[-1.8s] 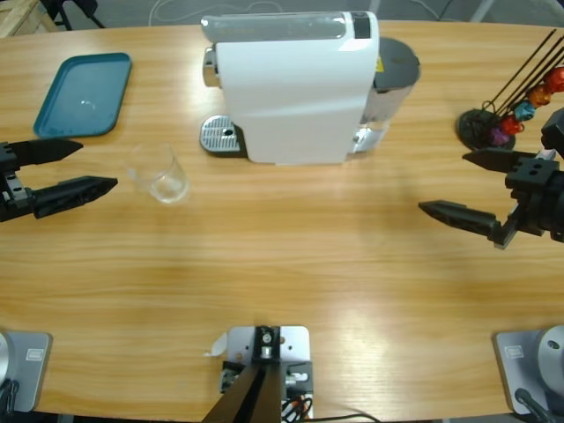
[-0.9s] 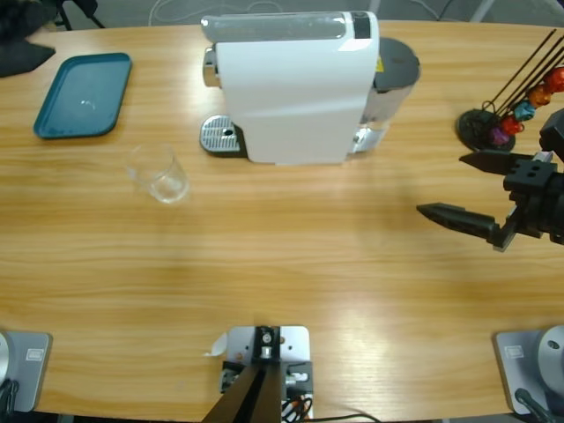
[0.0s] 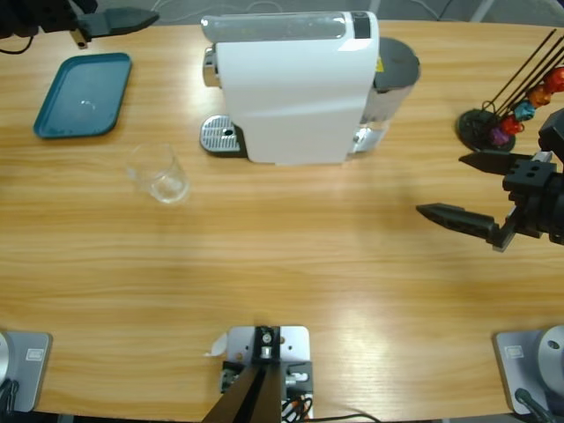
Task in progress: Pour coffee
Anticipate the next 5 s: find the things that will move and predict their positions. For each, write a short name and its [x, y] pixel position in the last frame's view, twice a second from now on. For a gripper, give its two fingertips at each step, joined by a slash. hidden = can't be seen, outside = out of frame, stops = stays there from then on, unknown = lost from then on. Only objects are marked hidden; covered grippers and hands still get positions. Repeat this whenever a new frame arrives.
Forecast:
silver coffee machine lever: [273, 26] [273, 26] [273, 26] [273, 25] [306, 18] [339, 11] stops
robot's left gripper: [127, 8]/outside [166, 33]/outside [175, 21]/outside [180, 14]/[180, 14] outside outside outside outside outside outside outside
robot's right gripper: [443, 212]/[482, 164] [443, 212]/[482, 164] [443, 212]/[482, 164] [443, 212]/[482, 164] [443, 212]/[482, 164] [443, 211]/[482, 163] [442, 211]/[480, 164] [515, 127]/[561, 69] [560, 36]/outside outside outside

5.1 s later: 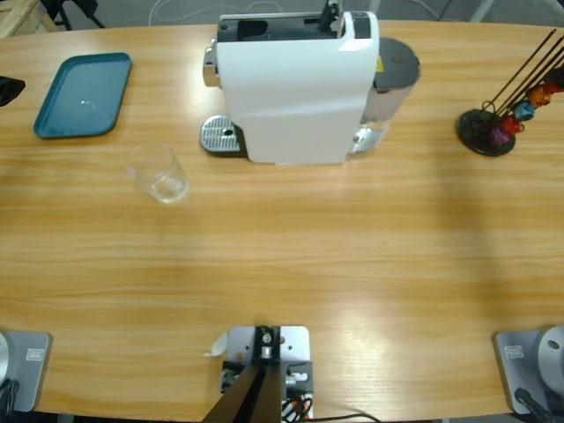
red coffee capsule: [556, 79] [556, 79] [556, 79] [556, 79] [553, 75] [561, 64] hidden hidden [264, 17] [243, 20] [234, 19]
robot's left gripper: outside outside outside outside outside outside outside outside outside/[3, 96] stops
robot's right gripper: outside outside [556, 83]/outside [562, 81]/outside outside outside outside [499, 24]/[506, 12] [316, 4]/outside [264, 20]/[265, 7] [255, 10]/outside

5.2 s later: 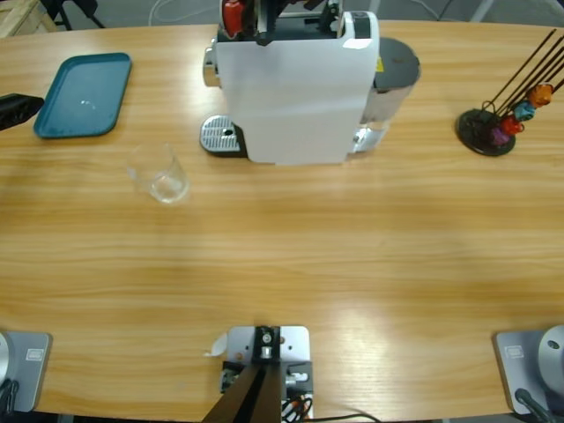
silver coffee machine lever: [339, 11] [339, 11] [339, 11] [339, 11] [339, 11] [339, 11] [339, 11] [339, 11] [339, 11] [339, 11] [325, 9]
red coffee capsule: [235, 18] [248, 20] [239, 18] [237, 18] hidden hidden hidden hidden hidden hidden hidden
robot's left gripper: outside/[5, 97] outside/[7, 99] outside/[8, 98] outside/[7, 97] outside/[7, 98] outside/[7, 98] outside/[6, 91] outside/[10, 86] outside/[15, 87] outside/[22, 89] outside/[31, 93]
robot's right gripper: [258, 9]/outside [268, 12]/[269, 0] [257, 9]/outside [257, 9]/outside [258, 29]/outside [268, 29]/outside outside outside outside outside outside

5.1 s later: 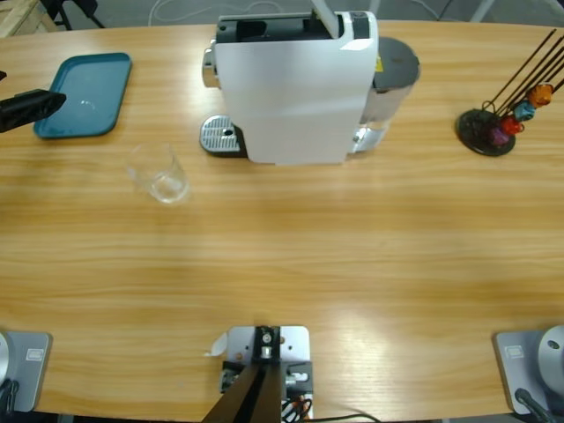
silver coffee machine lever: [323, 9] [313, 6] [286, 6] [273, 10] [273, 21] [273, 26] stops
robot's left gripper: outside/[32, 93] outside/[37, 100] outside/[38, 103] outside/[38, 103] outside/[38, 104] outside/[31, 102] outside/[41, 107] [71, 124]/[113, 157] [90, 139]/[133, 172] [108, 140]/[150, 175] [116, 142]/[158, 175]
robot's right gripper: outside outside outside [250, 8]/[250, 8] [243, 20]/[243, 20] [235, 44]/[259, 25] [362, 137]/[416, 89] [397, 179]/[448, 138] stops

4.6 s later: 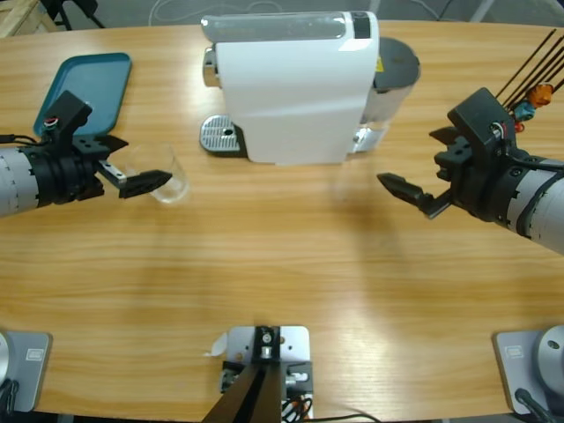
clear glass cup: [159, 174] [159, 173] [159, 171] [164, 158] [177, 132] [193, 116] [204, 115] [207, 119] stops
robot's left gripper: [111, 140]/[152, 174] [117, 143]/[159, 175] [143, 145]/[170, 164] [148, 141]/[174, 160] [159, 92]/[183, 114] [185, 85]/[204, 104] [194, 78]/[224, 110] [187, 80]/[217, 114] [144, 82]/[178, 122] outside/[44, 122] outside/[40, 129]
robot's right gripper: [398, 180]/[448, 140] [397, 179]/[447, 139] [397, 178]/[448, 138] [400, 174]/[451, 136] [403, 178]/[453, 140] [409, 170]/[460, 136] [409, 170]/[460, 136] [407, 169]/[458, 135] [405, 172]/[454, 137] [417, 174]/[467, 137] [453, 158]/[498, 128]

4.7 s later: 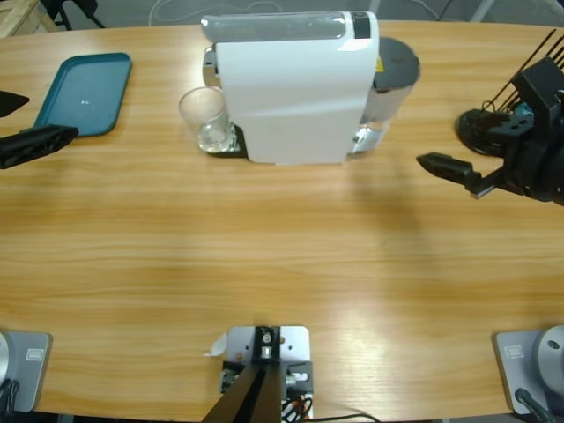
robot's left gripper: outside/[40, 128] outside/[41, 129] [9, 104]/[55, 134] [10, 105]/[56, 135] [10, 104]/[56, 135] [10, 104]/[56, 135] [9, 104]/[56, 135] [9, 104]/[56, 135] [6, 103]/[55, 133] stops
robot's right gripper: [436, 163]/[495, 126] [484, 100]/[484, 100] [437, 12]/[437, 12] outside outside outside [374, 0]/[374, 0] [358, 24]/outside [366, 31]/outside [372, 61]/[415, 17] [457, 160]/[497, 108]

